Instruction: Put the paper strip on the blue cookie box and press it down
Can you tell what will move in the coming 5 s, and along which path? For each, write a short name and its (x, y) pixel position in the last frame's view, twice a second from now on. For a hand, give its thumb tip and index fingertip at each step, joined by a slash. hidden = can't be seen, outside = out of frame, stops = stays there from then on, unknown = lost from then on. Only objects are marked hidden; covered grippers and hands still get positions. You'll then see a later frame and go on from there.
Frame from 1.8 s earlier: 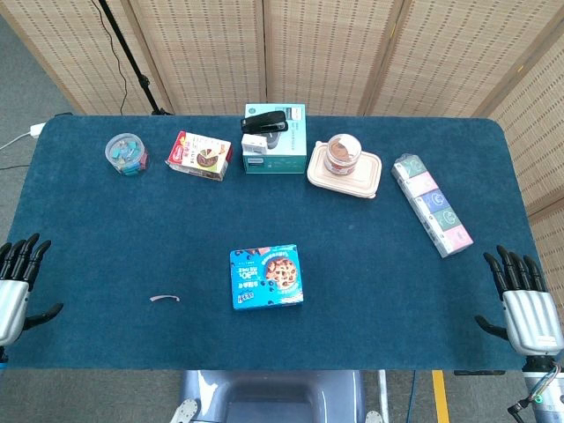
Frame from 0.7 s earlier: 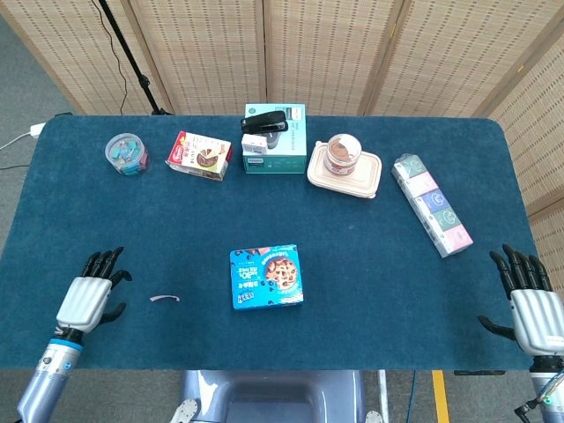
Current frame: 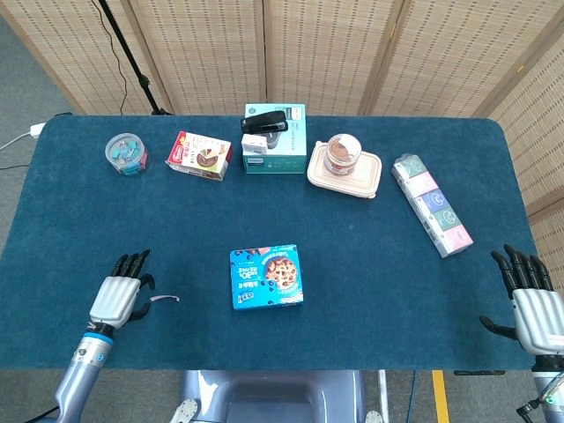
pink paper strip: (165, 298) (165, 298) (165, 298) (165, 299) (167, 295) (191, 283) hidden hidden hidden (268, 271) (268, 271)
left robot hand: (149, 303)/(152, 288) (153, 301)/(155, 292) (156, 299)/(157, 295) (157, 298)/(158, 294) (161, 290)/(161, 287) (185, 277)/(187, 273) (214, 272)/(218, 267) (236, 271)/(241, 266) (252, 269)/(256, 264) (262, 267)/(278, 240) (247, 256)/(269, 213)
right robot hand: (480, 317)/(492, 252) (481, 316)/(494, 251) (481, 315)/(495, 251) (482, 315)/(495, 251) (483, 315)/(496, 250) (483, 314)/(498, 250) (485, 313)/(501, 248) (488, 312)/(505, 246) stops

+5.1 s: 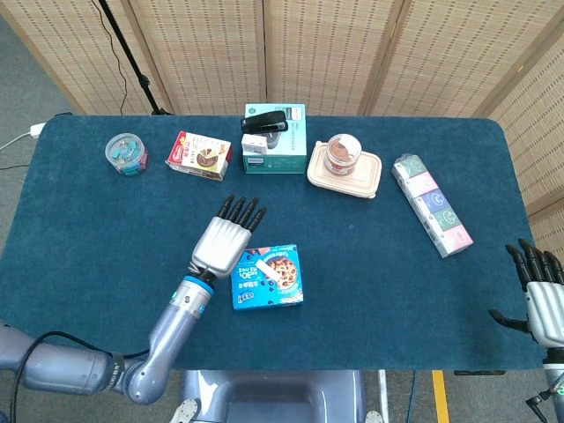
left robot hand: (242, 253)/(265, 209) (152, 239)/(165, 189) (85, 269)/(83, 216) (70, 271)/(64, 218) (69, 272)/(64, 218) (70, 273)/(65, 219) (71, 275)/(66, 220) stops
right robot hand: (490, 311)/(506, 246) (476, 312)/(479, 251) (426, 307)/(402, 263) (324, 269)/(319, 264) (293, 269)/(287, 252) (275, 272)/(269, 251) (274, 275)/(267, 253) (279, 277)/(271, 255) stops

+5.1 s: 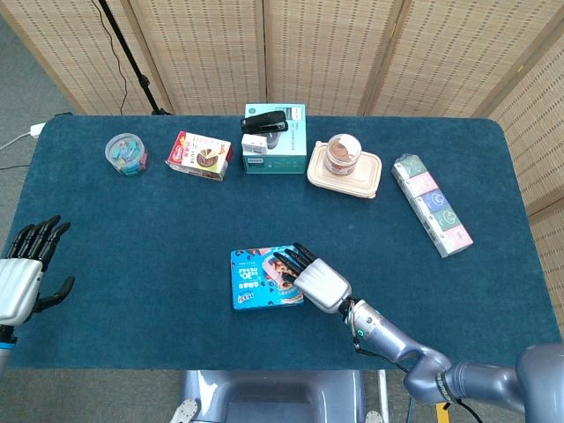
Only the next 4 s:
left robot hand: (73, 278)/(70, 223) (72, 278)/(69, 223) (73, 278)/(70, 223) (73, 278)/(70, 223) (73, 278)/(70, 224) (73, 279)/(70, 225) (73, 279)/(70, 226) (70, 280)/(67, 226) (64, 294)/(53, 237)
right robot hand: (283, 276)/(274, 254) (274, 278)/(264, 256) (279, 267)/(269, 243) (272, 271)/(263, 248) (272, 276)/(262, 253) (275, 272)/(265, 250) (269, 283)/(258, 261) (323, 277)/(289, 238) (414, 281)/(401, 227)

